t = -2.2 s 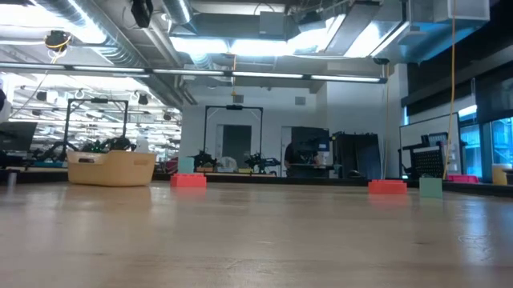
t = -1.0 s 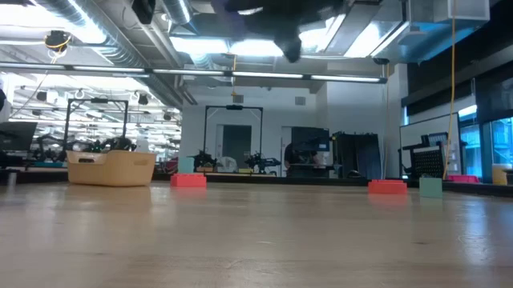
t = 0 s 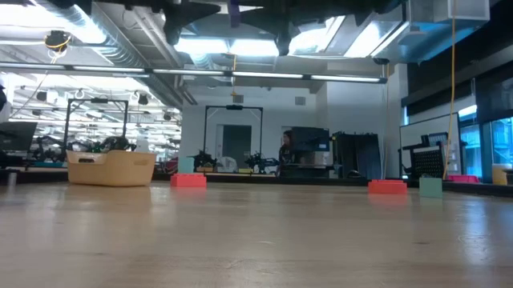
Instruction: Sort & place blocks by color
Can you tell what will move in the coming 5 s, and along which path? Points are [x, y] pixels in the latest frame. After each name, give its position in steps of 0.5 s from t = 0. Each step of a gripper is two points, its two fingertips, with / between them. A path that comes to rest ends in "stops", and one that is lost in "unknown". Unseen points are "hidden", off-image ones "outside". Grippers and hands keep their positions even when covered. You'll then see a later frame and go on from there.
purple flat block: [234, 10] [235, 13] [235, 14] [223, 14] [193, 12] [164, 11] [154, 3] [153, 3] [153, 3] [136, 55] [119, 106]
robot's left gripper: [222, 8]/outside [246, 10]/outside [244, 3]/outside [244, 2]/outside [217, 6]/outside outside outside outside outside [168, 56]/[171, 50] [137, 104]/[142, 101]
robot's right gripper: [236, 5]/[237, 16] [236, 8]/[237, 18] [236, 7]/[237, 17] [236, 7]/[237, 18] outside/[260, 25] outside/[303, 20] outside outside outside outside outside

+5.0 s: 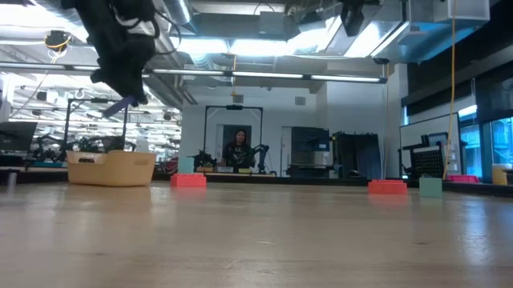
purple flat block: [119, 106] [102, 130] [94, 157] hidden hidden hidden hidden hidden hidden hidden hidden
robot's left gripper: [137, 104]/[142, 101] [123, 129]/[128, 128] [115, 155]/[121, 154] [112, 162]/[120, 162] [123, 144]/[133, 141] [175, 5]/outside outside outside outside outside outside

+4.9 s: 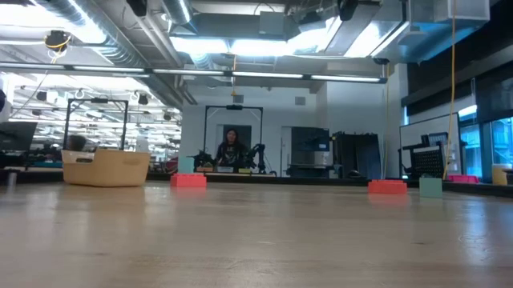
green cube: [430, 187] [430, 187] [430, 187] [430, 187] [430, 187] [431, 188] [438, 174] [349, 61] hidden hidden hidden
robot's right gripper: outside outside outside [416, 114]/[425, 118] [423, 173]/[429, 171] [422, 196]/[425, 191] [434, 179]/[433, 177] [332, 52]/[335, 67] outside stops

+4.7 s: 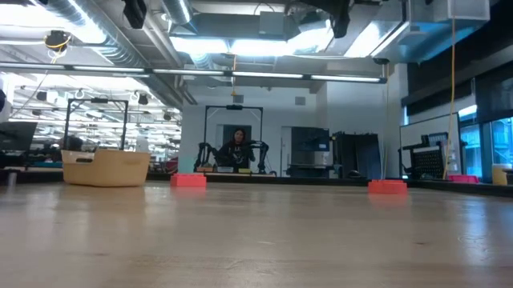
robot's right gripper: outside outside outside outside/[456, 3] outside outside outside outside [358, 5]/[364, 38] outside outside

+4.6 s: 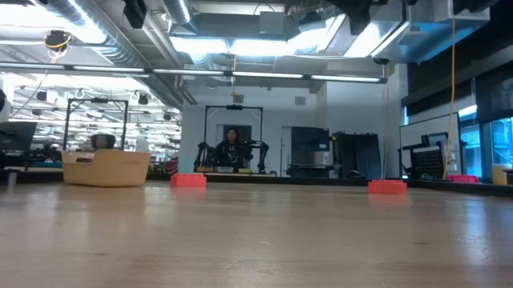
teal cube: [186, 165] [186, 165] [186, 165] [186, 165] [186, 165] [186, 165] [186, 165] [186, 165] [186, 165] [185, 167] [177, 174]
robot's left gripper: outside outside outside [182, 7]/outside [188, 66]/[197, 52] [180, 140]/[196, 136] [181, 148]/[198, 146] [179, 154]/[198, 151] [178, 152]/[196, 149] [177, 151]/[195, 149] [176, 163]/[195, 161]

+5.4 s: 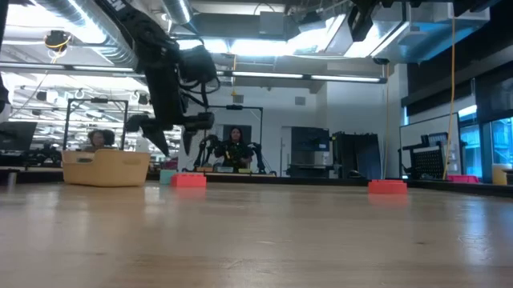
teal cube: [168, 177] [168, 177] [172, 177] [171, 177] [171, 177] [170, 177] [176, 147] hidden hidden hidden hidden
robot's left gripper: [170, 154]/[188, 154] [158, 165]/[177, 163] [158, 169]/[177, 167] [161, 166]/[180, 163] [161, 177]/[180, 174] [164, 177]/[179, 175] [173, 149]/[182, 146] [207, 24]/[210, 15] outside stops

